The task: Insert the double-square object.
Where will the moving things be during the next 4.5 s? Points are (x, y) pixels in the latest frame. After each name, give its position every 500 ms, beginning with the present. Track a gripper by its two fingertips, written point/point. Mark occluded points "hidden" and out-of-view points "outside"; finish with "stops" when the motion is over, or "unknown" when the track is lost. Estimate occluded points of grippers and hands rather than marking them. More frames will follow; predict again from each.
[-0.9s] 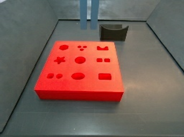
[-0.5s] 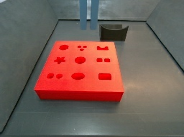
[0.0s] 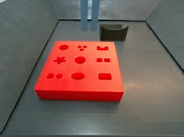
blue double-square peg: (90, 0) (105, 11) (106, 18) (107, 25) (108, 32) (108, 35) (108, 36) (108, 38) (108, 46) (106, 52)
robot gripper: outside outside outside outside (101, 22)/(120, 23) (101, 25)/(120, 27) (101, 26)/(119, 27) (101, 28)/(119, 29) (101, 37)/(118, 38) (98, 43)/(115, 44)

